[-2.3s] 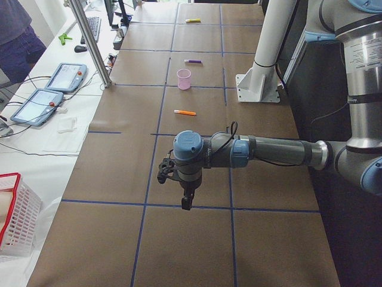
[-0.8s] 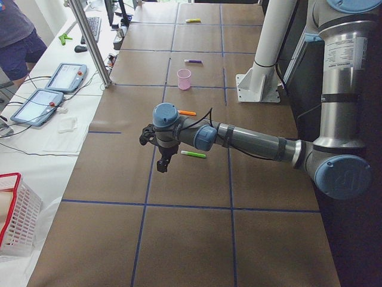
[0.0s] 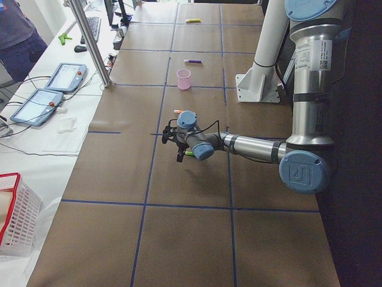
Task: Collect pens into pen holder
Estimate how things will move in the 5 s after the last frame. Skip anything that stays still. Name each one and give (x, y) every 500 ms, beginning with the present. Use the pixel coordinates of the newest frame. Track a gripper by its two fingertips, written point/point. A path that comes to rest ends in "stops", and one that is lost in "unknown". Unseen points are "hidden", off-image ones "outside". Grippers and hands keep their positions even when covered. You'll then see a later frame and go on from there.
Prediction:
green pen: (193, 154) (193, 154) (193, 155) (192, 156) (187, 141) (181, 117) (181, 90) (180, 71) (180, 71) (180, 71) (182, 74)
robot's left gripper: (181, 160)/(184, 146) (185, 159)/(189, 146) (187, 159)/(191, 147) (187, 156)/(187, 154) (184, 148)/(185, 145) (176, 118)/(177, 115) (170, 85)/(172, 83) (174, 62)/(175, 61) (171, 56)/(172, 54) (171, 62)/(173, 60) (174, 67)/(176, 64)

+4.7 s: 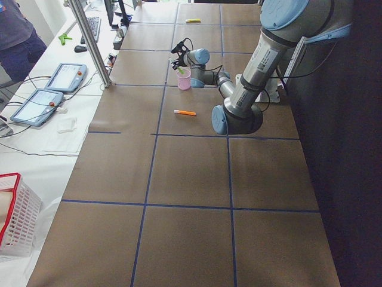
green pen: (180, 71) (182, 76) (184, 80) (184, 80) (184, 80) hidden hidden hidden hidden hidden hidden
robot's left gripper: (172, 64)/(174, 62) (174, 67)/(177, 64) (173, 66)/(180, 59) (174, 68)/(182, 60) (174, 76)/(183, 67) (174, 87)/(182, 76) stops
robot's right gripper: outside outside outside (197, 1)/outside (196, 7)/(194, 3) (193, 11)/(191, 6) (191, 17)/(189, 12) (192, 21)/(190, 17) (192, 23)/(190, 19) stops

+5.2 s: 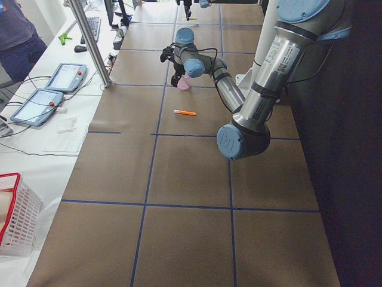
yellow pen: (190, 19) (183, 14) (175, 15) (167, 18) hidden hidden hidden hidden hidden hidden hidden
robot's left gripper: (176, 87)/(183, 76) (176, 99)/(183, 89) (173, 104)/(182, 95) (173, 104)/(182, 95) (173, 104)/(182, 94) (174, 104)/(182, 94) (174, 104)/(182, 93) (174, 103)/(182, 93) (174, 103)/(182, 93) (178, 104)/(185, 95) (176, 106)/(183, 97)
robot's right gripper: (187, 21)/(187, 20) (181, 17)/(180, 16) (172, 12)/(171, 11) (165, 19)/(164, 19) (167, 42)/(167, 41) (174, 55)/(174, 54) (176, 63)/(176, 62) (178, 66)/(178, 65) (180, 68)/(179, 63) (178, 65)/(177, 59) (172, 50)/(173, 44)

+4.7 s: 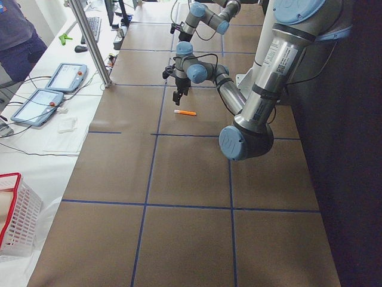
orange pen: (185, 112) (185, 112) (185, 112) (185, 112) (185, 110) (185, 102) (185, 95) (183, 85) (180, 73) (179, 66) (180, 71)
robot's left gripper: (178, 105)/(185, 96) (176, 107)/(182, 98) (176, 110)/(179, 104) (178, 114)/(180, 108) (179, 115)/(181, 110) (180, 114)/(181, 112) (179, 100)/(180, 99) (173, 76)/(174, 74) (170, 64)/(170, 61) (176, 69)/(176, 66) (177, 73)/(176, 70)
robot's right gripper: (175, 60)/(176, 53) (171, 45)/(171, 39) (172, 39)/(171, 33) (172, 38)/(172, 32) stops

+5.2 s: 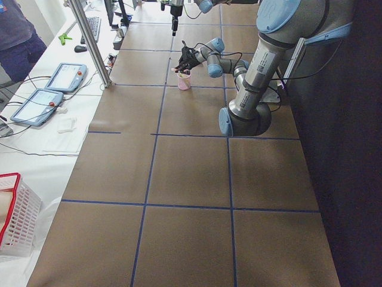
robot's left gripper: (176, 72)/(176, 70) (176, 73)/(175, 68) (180, 70)/(179, 59) (185, 71)/(187, 61) (182, 82)/(186, 71) stops
robot's right gripper: (174, 37)/(173, 31) (174, 37)/(173, 31) (174, 36)/(173, 31) (176, 41)/(176, 35) (181, 56)/(183, 49) (185, 63)/(187, 55) (186, 63)/(187, 57) (187, 63)/(188, 57) (188, 64)/(189, 58) (189, 65)/(190, 60) (189, 63)/(189, 62)

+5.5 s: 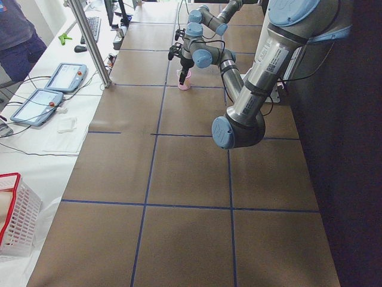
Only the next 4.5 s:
robot's left gripper: (182, 85)/(186, 75) (182, 91)/(187, 82) (181, 94)/(186, 84) (181, 94)/(186, 85) (182, 94)/(186, 85) (182, 94)/(186, 85) (182, 94)/(186, 85) (181, 95)/(186, 85) (172, 100)/(179, 90) (162, 125)/(169, 112)
robot's right gripper: (185, 59)/(186, 58) (180, 50)/(180, 49) (176, 48)/(177, 47) (174, 53)/(175, 53) (175, 61)/(176, 60) (179, 64)/(180, 63) (178, 65)/(182, 61) (174, 61)/(179, 54) (174, 46)/(176, 40) (176, 26)/(174, 21)

